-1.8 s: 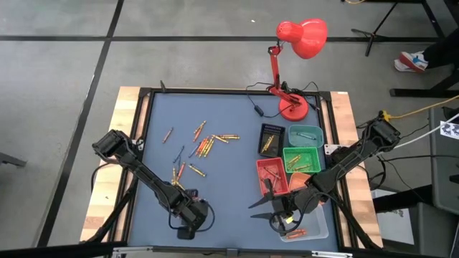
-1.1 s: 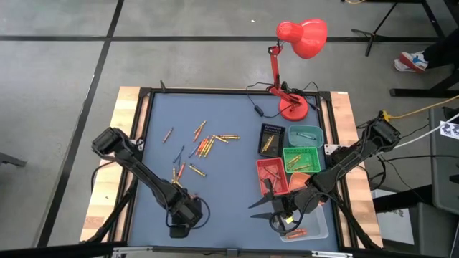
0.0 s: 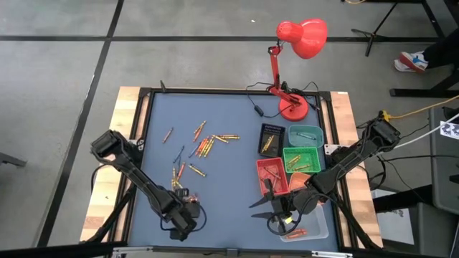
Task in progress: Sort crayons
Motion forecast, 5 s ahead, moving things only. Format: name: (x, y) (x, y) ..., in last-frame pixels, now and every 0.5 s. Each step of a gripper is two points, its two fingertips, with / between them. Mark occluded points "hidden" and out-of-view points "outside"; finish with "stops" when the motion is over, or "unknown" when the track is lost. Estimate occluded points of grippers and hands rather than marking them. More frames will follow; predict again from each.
orange crayon: hidden hidden (220, 214) (238, 210) (248, 205) (249, 203) (250, 203) (263, 210) (286, 221) stops
robot's left gripper: (187, 215)/(187, 219) (189, 215)/(189, 217) (208, 214)/(208, 214) (241, 210)/(241, 211) (249, 206)/(249, 206) (251, 200)/(251, 200) (251, 199)/(251, 201) (249, 202)/(248, 207) (247, 202)/(245, 207) (231, 210)/(230, 215) (195, 210)/(195, 215)
robot's right gripper: (251, 215)/(249, 207) (251, 215)/(249, 207) (251, 215)/(249, 207) (253, 210)/(251, 202) (253, 211)/(251, 203) (251, 208)/(250, 201) (251, 204)/(250, 204) (261, 209)/(261, 208) (289, 222)/(288, 221) (291, 220)/(290, 216) (292, 222)/(289, 214)

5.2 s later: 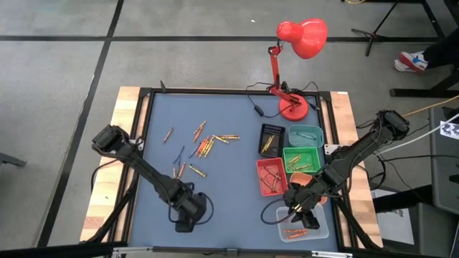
robot's left gripper: (191, 210)/(191, 215) (188, 213)/(187, 218) (188, 211)/(188, 216) (190, 211)/(190, 216) (190, 211)/(189, 216) (190, 211)/(190, 216) (197, 212)/(197, 213) (228, 206)/(228, 207) (258, 178)/(258, 178) (267, 161)/(267, 161) (267, 170)/(267, 171)
robot's right gripper: (292, 222)/(289, 214) (290, 220)/(288, 212) (290, 220)/(288, 212) (290, 220)/(288, 212) (290, 220)/(288, 212) (290, 220)/(288, 212) (290, 220)/(288, 212) (286, 216)/(284, 208) (274, 200)/(274, 192) stops

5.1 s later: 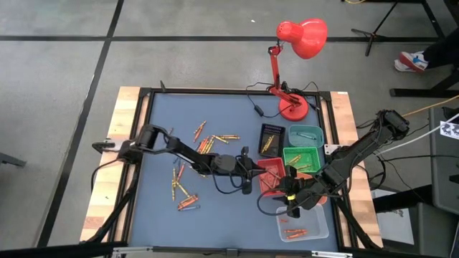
thin gray-brown crayon: (190, 209) (190, 209) (190, 209) hidden hidden hidden hidden hidden hidden (266, 168) (266, 172)
robot's left gripper: (266, 170)/(266, 172) (266, 167)/(267, 171) (253, 163)/(253, 168) (207, 194)/(207, 199) (197, 207)/(197, 211) (197, 205)/(197, 209) (201, 207)/(201, 207) (225, 196)/(225, 197) (255, 172)/(255, 172) (266, 166)/(266, 167) (267, 173)/(267, 174)
robot's right gripper: (273, 198)/(273, 190) (273, 198)/(273, 190) (273, 198)/(274, 190) (274, 198)/(274, 190) (274, 198)/(274, 190) (274, 198)/(274, 190) (273, 199)/(273, 191) (273, 199)/(273, 191) (270, 194)/(271, 186) (266, 177)/(269, 169) (260, 178)/(263, 170)

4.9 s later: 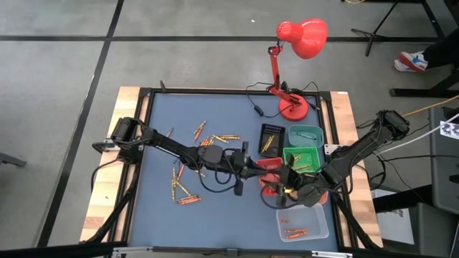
thin gray-brown crayon: (266, 171) (265, 175) (265, 176) (268, 180) (278, 185) (300, 191) (300, 191) (301, 193) (304, 197) stops
robot's left gripper: (267, 172)/(267, 172) (267, 175)/(267, 175) (267, 175)/(267, 176) (267, 174)/(266, 177) (263, 179)/(263, 184) (258, 181)/(257, 185) (236, 184)/(236, 188) (205, 200)/(204, 204) (194, 199)/(194, 203) stops
robot's right gripper: (262, 179)/(264, 171) (258, 183)/(259, 174) (258, 180)/(258, 177) (258, 180)/(259, 178) (283, 189)/(283, 188) (302, 189)/(302, 187) (302, 189)/(303, 186) (293, 186)/(293, 184) (281, 192)/(281, 190) stops

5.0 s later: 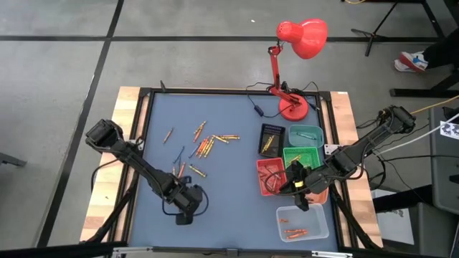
robot's left gripper: (193, 203)/(193, 207) (194, 201)/(194, 205) (194, 201)/(194, 204) (194, 201)/(194, 204) (196, 203)/(197, 203) (217, 200)/(217, 200) (242, 197)/(241, 197) (247, 193)/(247, 194) stops
robot's right gripper: (280, 193)/(280, 190) (280, 193)/(280, 190) (280, 193)/(280, 190) (280, 193)/(280, 190) (276, 191)/(276, 189) (263, 201)/(262, 198) (251, 198)/(251, 195) (242, 190)/(242, 187) (243, 195)/(242, 192) stops

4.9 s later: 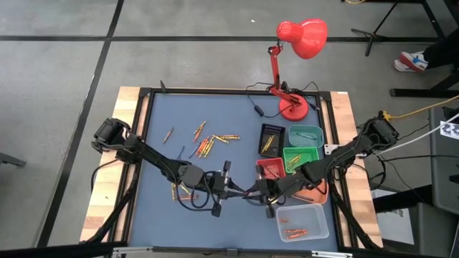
orange crayon: (245, 193) (245, 193) (245, 193) (245, 193) (245, 193) (245, 193) (245, 193) (245, 192) (245, 193) (267, 214) (290, 229)
robot's right gripper: (243, 197)/(242, 194) (243, 197)/(242, 194) (243, 196)/(242, 193) (241, 196)/(241, 193) (241, 196)/(240, 193) (241, 197)/(240, 194) (241, 198)/(240, 191) (240, 195)/(240, 194) (241, 195)/(241, 194) (263, 213)/(263, 213) (295, 234)/(295, 233)

